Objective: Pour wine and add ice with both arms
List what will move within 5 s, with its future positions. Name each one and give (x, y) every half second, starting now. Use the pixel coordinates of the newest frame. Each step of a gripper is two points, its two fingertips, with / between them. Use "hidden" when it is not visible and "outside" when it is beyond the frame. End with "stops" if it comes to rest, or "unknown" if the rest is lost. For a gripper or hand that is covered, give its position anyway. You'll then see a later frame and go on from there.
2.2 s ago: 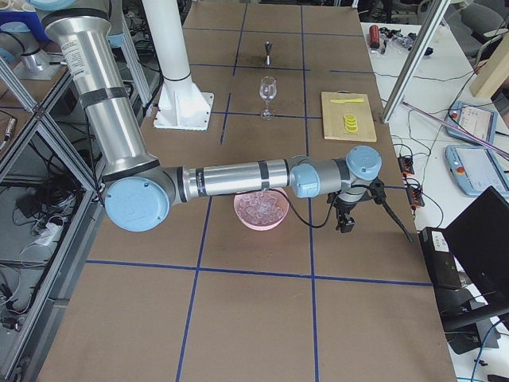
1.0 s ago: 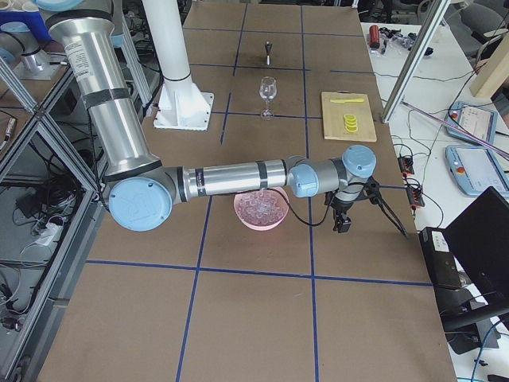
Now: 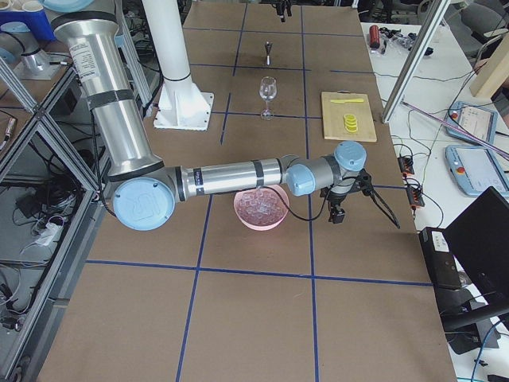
robot's left gripper: (290, 15)/(284, 20) (271, 24)/(265, 29) (260, 30)/(253, 34) (253, 40)/(247, 44) (254, 43)/(250, 47) (260, 42)/(256, 47) (264, 44)/(261, 51) (266, 47)/(264, 54) (266, 50)/(265, 57) stops

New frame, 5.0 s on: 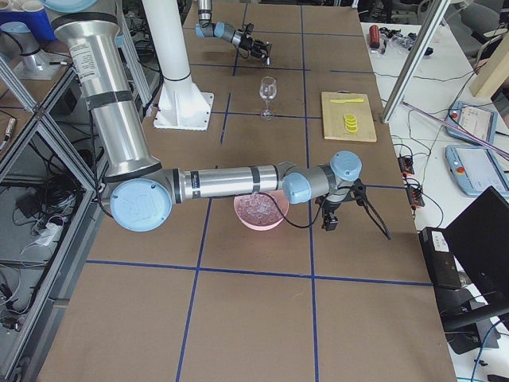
steel jigger: (268, 53) (268, 53) (269, 53) (269, 52) (270, 51) (269, 52) (269, 53) (268, 56) (268, 59) (268, 62) (269, 64)
robot's left gripper: (269, 50)/(268, 56) (271, 49)/(269, 55) (271, 52)/(271, 54) (272, 51)/(271, 53) (274, 52)/(273, 54) (274, 54)/(273, 56) (273, 53)/(271, 55) (272, 60)/(270, 63) (272, 63)/(270, 67) (274, 64)/(272, 68) (278, 66)/(276, 70)
robot's right gripper: (318, 204)/(324, 226) (318, 204)/(324, 227) (317, 204)/(324, 227) (318, 203)/(325, 225) (320, 197)/(328, 220) (321, 195)/(329, 217) stops

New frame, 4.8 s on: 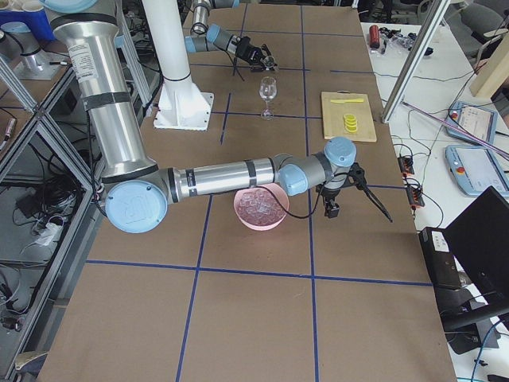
steel jigger: (269, 63) (270, 66) (271, 69) (272, 72) (273, 70) (275, 68) (276, 65) (278, 62) (278, 58) (276, 53) (274, 49)
robot's left gripper: (277, 65)/(275, 69) (279, 67)/(277, 71) (280, 71)/(277, 74) (279, 72)/(277, 75) (279, 70)/(277, 74) (281, 68)/(279, 71) (283, 67)/(281, 70) (285, 63)/(282, 66) (285, 60)/(282, 64) (280, 58)/(278, 61) (276, 47)/(274, 50)

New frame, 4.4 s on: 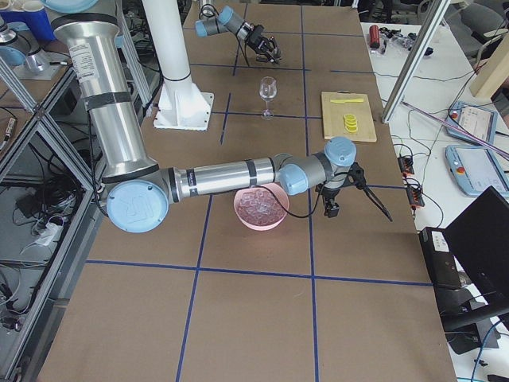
steel jigger: (276, 54) (275, 49) (273, 45) (272, 40) (270, 42) (268, 45) (266, 48) stops
robot's left gripper: (281, 59)/(278, 62) (277, 49)/(275, 52) (274, 41)/(272, 43) (274, 41)/(273, 42) (273, 44)/(272, 45) (271, 46)/(270, 48) (270, 47)/(268, 49) (270, 47)/(267, 51) (269, 45)/(263, 52) (262, 43)/(255, 49) (252, 41)/(245, 46)
robot's right gripper: (318, 191)/(327, 213) (318, 191)/(327, 212) (318, 190)/(327, 212) (318, 191)/(326, 213) (317, 192)/(325, 213) (316, 191)/(324, 213) (316, 191)/(324, 213) (316, 190)/(324, 211) (316, 186)/(324, 208) (317, 184)/(324, 206) (313, 175)/(319, 197)

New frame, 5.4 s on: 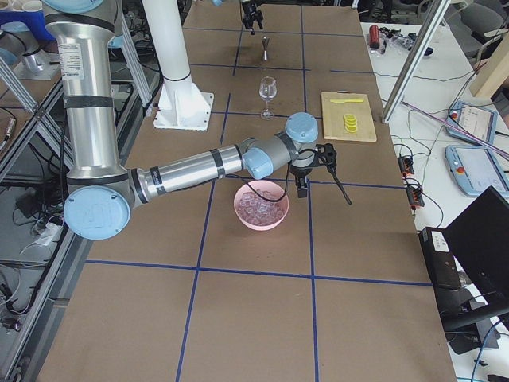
clear ice cube: (263, 208) (263, 208) (263, 208) (263, 208) (263, 208) (269, 190) (274, 174) hidden hidden hidden hidden
robot's left gripper: (261, 28)/(253, 33) (270, 15)/(263, 21) (270, 15)/(265, 20) (270, 14)/(265, 20) stops
robot's right gripper: (298, 172)/(301, 194) (280, 182)/(277, 205) (269, 190)/(264, 210) (266, 194)/(262, 211) (267, 198)/(264, 211) (268, 199)/(266, 204) (283, 153)/(282, 158) (278, 89)/(276, 94) (269, 68)/(267, 73) stops

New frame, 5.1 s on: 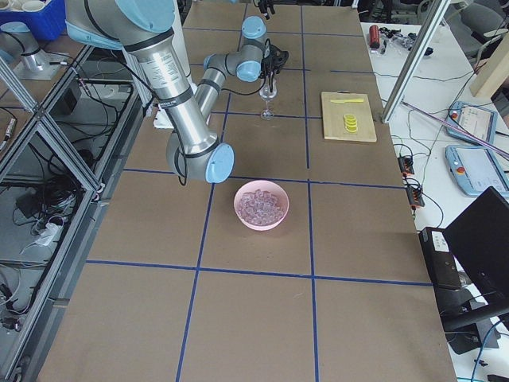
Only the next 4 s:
robot's left gripper: (273, 12)/(268, 17) (273, 12)/(268, 18) (273, 12)/(268, 17) outside/(282, 4) outside outside outside stops
robot's right gripper: (271, 72)/(269, 76) (275, 66)/(267, 81) (291, 89)/(281, 107) (302, 143)/(296, 164) (299, 198)/(299, 222) (291, 212)/(294, 239) (292, 207)/(295, 234) (291, 210)/(294, 237) (290, 212)/(293, 239)

